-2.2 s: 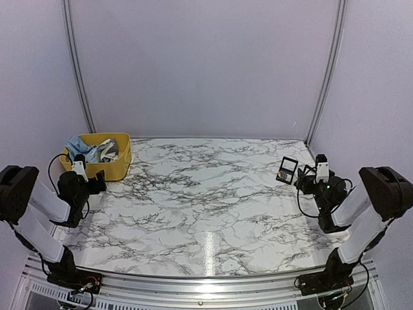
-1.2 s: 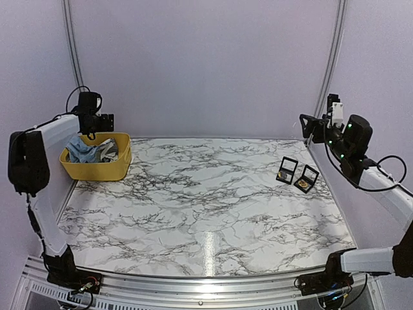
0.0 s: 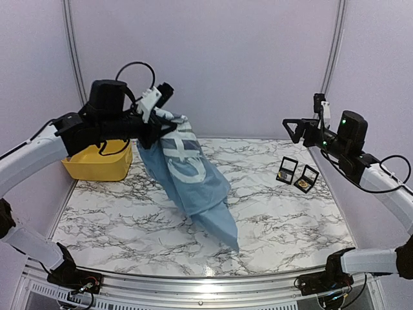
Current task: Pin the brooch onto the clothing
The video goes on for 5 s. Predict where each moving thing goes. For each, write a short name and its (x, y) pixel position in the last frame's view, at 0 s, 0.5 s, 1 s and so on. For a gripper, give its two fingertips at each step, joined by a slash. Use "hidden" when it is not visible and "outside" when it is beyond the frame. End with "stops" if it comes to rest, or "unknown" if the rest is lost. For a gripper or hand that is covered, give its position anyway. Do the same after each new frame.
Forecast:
light blue printed T-shirt: (189, 178) (186, 197) (185, 205) (186, 200) (188, 196) (188, 197) (185, 199) (188, 184) (208, 119) (207, 126) (205, 170)
robot's left gripper: (174, 125)/(174, 126) (159, 147)/(177, 155) (129, 170)/(151, 175) (121, 190)/(143, 194) (130, 209)/(148, 213) (142, 207)/(142, 207) (137, 198)/(138, 198) (133, 152)/(133, 152) (142, 55)/(142, 55) (141, 116)/(141, 116) (154, 177)/(171, 192)
robot's right gripper: (283, 122)/(300, 121) (247, 155)/(265, 149) (238, 197)/(249, 191) (236, 164)/(243, 162) (210, 221)/(223, 200) (216, 254)/(225, 236) (209, 249)/(209, 249) (245, 137)/(245, 137) (269, 46)/(269, 46) (277, 113)/(277, 113) (266, 154)/(266, 154)

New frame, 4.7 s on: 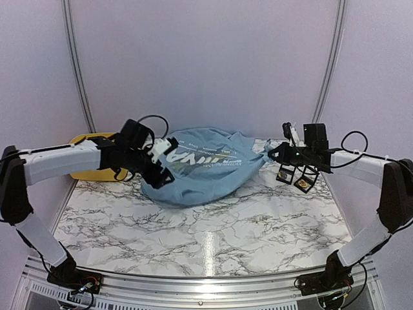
light blue printed T-shirt: (204, 167) (205, 173) (205, 173) (206, 186) (208, 125) (211, 108) (203, 179) (203, 184) (204, 183) (204, 183) (204, 187)
robot's left gripper: (159, 164)/(172, 179) (136, 183)/(153, 190) (135, 193)/(144, 195) (127, 191)/(128, 191) (137, 99)/(137, 99) (112, 106)/(113, 106) (112, 200)/(113, 200) (117, 192)/(117, 192) (117, 179)/(133, 180) (164, 204)/(175, 214) (178, 217)/(180, 219)
robot's right gripper: (269, 154)/(269, 154) (266, 152)/(266, 152) (264, 160)/(264, 160) (278, 181)/(278, 181) (268, 96)/(268, 96) (299, 85)/(299, 85) (284, 198)/(284, 198) (283, 198)/(283, 198) (277, 179)/(288, 181) (221, 221)/(230, 218) (222, 222)/(222, 222)

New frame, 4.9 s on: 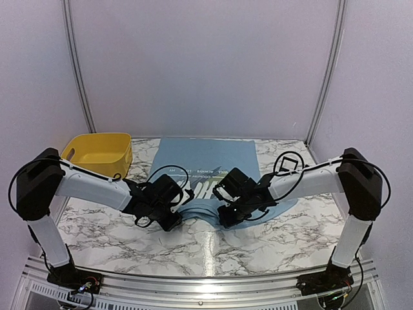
light blue printed T-shirt: (204, 184) (204, 196) (203, 208) (203, 210) (203, 210) (200, 212) (200, 212) (200, 212) (200, 209) (200, 207) (202, 212)
robot's left gripper: (172, 214)/(180, 223) (175, 223)/(176, 223) (168, 263)/(168, 263) (161, 232)/(172, 244) (133, 219)/(134, 219) (123, 226)/(124, 226) (122, 204)/(126, 203) (123, 215)/(126, 214) (125, 212)/(128, 211) (154, 206)/(158, 207) (168, 258)/(170, 261)
robot's right gripper: (221, 223)/(222, 222) (224, 229)/(224, 229) (233, 255)/(234, 254) (247, 207)/(256, 206) (286, 221)/(286, 221) (304, 229)/(304, 229) (273, 194)/(273, 194) (268, 201)/(268, 201) (278, 195)/(278, 195) (243, 203)/(243, 203) (237, 267)/(237, 267)

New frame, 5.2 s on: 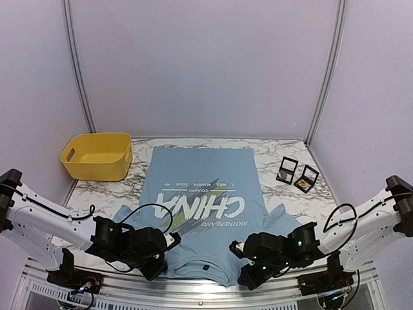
round brooch: (282, 175) hidden hidden hidden (282, 175) (282, 175) hidden (273, 172) (248, 156) (209, 153) (201, 151)
robot's left gripper: (163, 267)/(166, 270) (164, 219)/(171, 224) (136, 192)/(142, 193) (154, 180)/(160, 181) (145, 158)/(168, 162) (148, 160)/(171, 165) (149, 160)/(171, 165) (149, 159)/(171, 166) (157, 142)/(179, 150) (185, 132)/(200, 138) (195, 143)/(204, 146)
robot's right gripper: (239, 283)/(239, 283) (244, 216)/(244, 216) (262, 180)/(262, 180) (257, 177)/(257, 177) (269, 164)/(290, 163) (271, 173)/(286, 173) (274, 175)/(282, 175) (273, 174)/(280, 174) (247, 156)/(254, 153) (208, 152)/(215, 143) (199, 152)/(206, 143)

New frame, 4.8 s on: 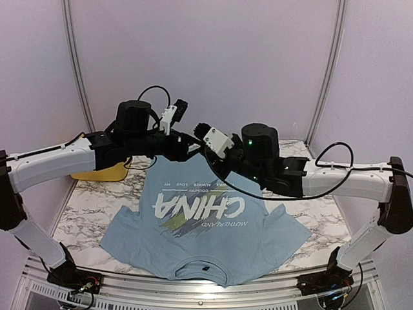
round brooch: (204, 152) (196, 149) (188, 142) (190, 151) (197, 157) (197, 157) (196, 156) (205, 138) (209, 131) (210, 136) (209, 141)
robot's left gripper: (193, 142)/(205, 146) (200, 147)/(204, 148) (198, 145)/(198, 146) (187, 152)/(187, 152) (198, 161)/(198, 161) (197, 158)/(197, 158) (197, 158)/(197, 158) (174, 125)/(192, 148) (196, 137)/(202, 148) (202, 140)/(204, 144) (204, 144)/(204, 144)
robot's right gripper: (201, 151)/(208, 142) (198, 154)/(204, 144) (194, 156)/(208, 137) (216, 115)/(224, 113) (207, 140)/(211, 142) (201, 153)/(203, 154) (199, 154)/(199, 154) (210, 135)/(210, 135) (215, 134)/(215, 134) (215, 138)/(215, 138) (213, 144)/(213, 142)

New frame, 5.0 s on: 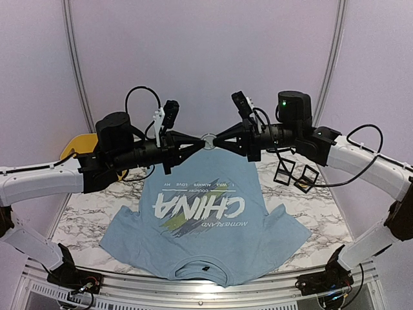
round brooch: (209, 141) (208, 131) (210, 131) (210, 132) (208, 153) (208, 160) (208, 159) (207, 157) stops
robot's left gripper: (204, 143)/(204, 144) (201, 133)/(201, 134) (205, 135)/(205, 135) (199, 134)/(205, 144) (197, 134)/(203, 145) (202, 147)/(205, 156) (202, 155)/(204, 169) (203, 154)/(204, 161) (206, 154)/(207, 160) stops
robot's right gripper: (213, 143)/(213, 143) (215, 143)/(215, 136) (213, 136)/(213, 135) (213, 137)/(213, 137) (211, 159)/(211, 159) (212, 165)/(212, 165) (212, 163)/(212, 163) stops

